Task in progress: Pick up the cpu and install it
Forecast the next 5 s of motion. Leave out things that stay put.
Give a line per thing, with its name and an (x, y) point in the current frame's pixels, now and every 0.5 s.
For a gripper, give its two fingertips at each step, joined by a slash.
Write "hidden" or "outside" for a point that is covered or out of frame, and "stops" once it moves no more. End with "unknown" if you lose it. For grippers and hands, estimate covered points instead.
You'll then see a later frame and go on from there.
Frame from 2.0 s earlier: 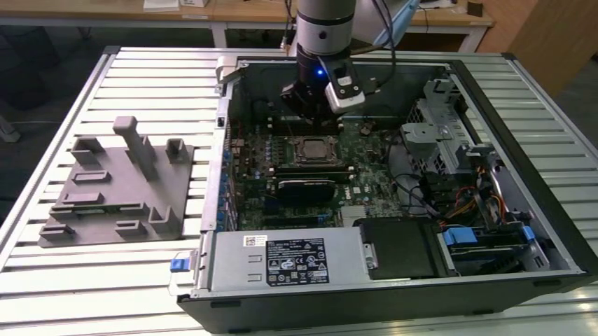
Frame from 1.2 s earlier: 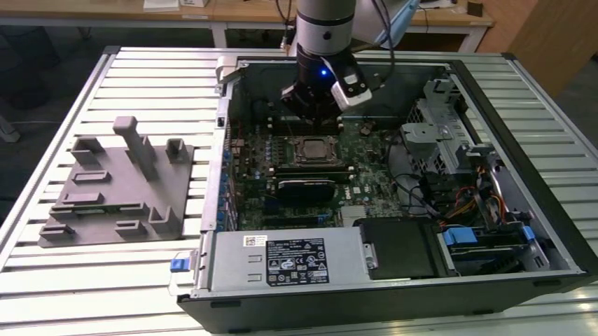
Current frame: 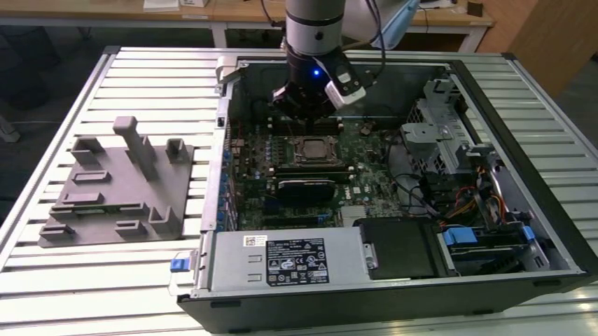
gripper: (307, 136)/(307, 136) (305, 136)/(304, 136) (297, 136)/(296, 136) (291, 136)/(291, 136) (288, 133)/(288, 133) (283, 133)/(283, 133) (279, 132)/(279, 132) (278, 129)/(278, 129) (278, 125)/(278, 125) stops

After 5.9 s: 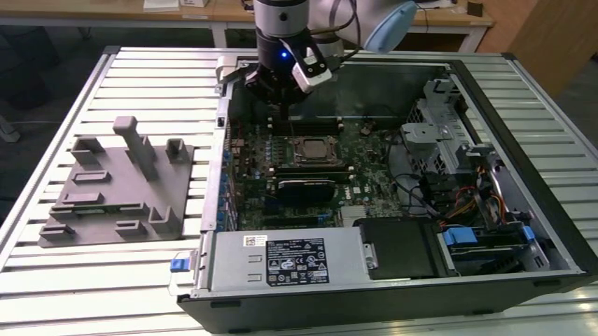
metal CPU socket lever: (292, 128) (296, 128) (301, 128) (306, 128) stops
gripper: (284, 122)/(284, 122) (289, 122)/(289, 122) (294, 122)/(294, 122) (298, 121)/(298, 121) (298, 119)/(298, 119) (300, 120)/(300, 120) (303, 122)/(302, 122) (304, 123)/(304, 123) stops

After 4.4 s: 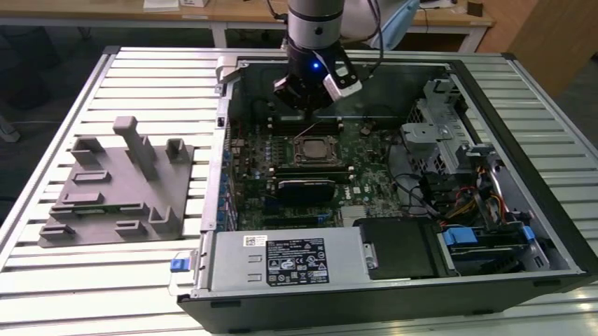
gripper: (307, 125)/(307, 125) (308, 126)/(307, 126) (308, 126)/(308, 126) (310, 127)/(310, 127) (311, 127)/(311, 127) (312, 127)/(312, 127) (313, 127)/(313, 127) (315, 127)/(315, 128) (316, 129)/(316, 129) stops

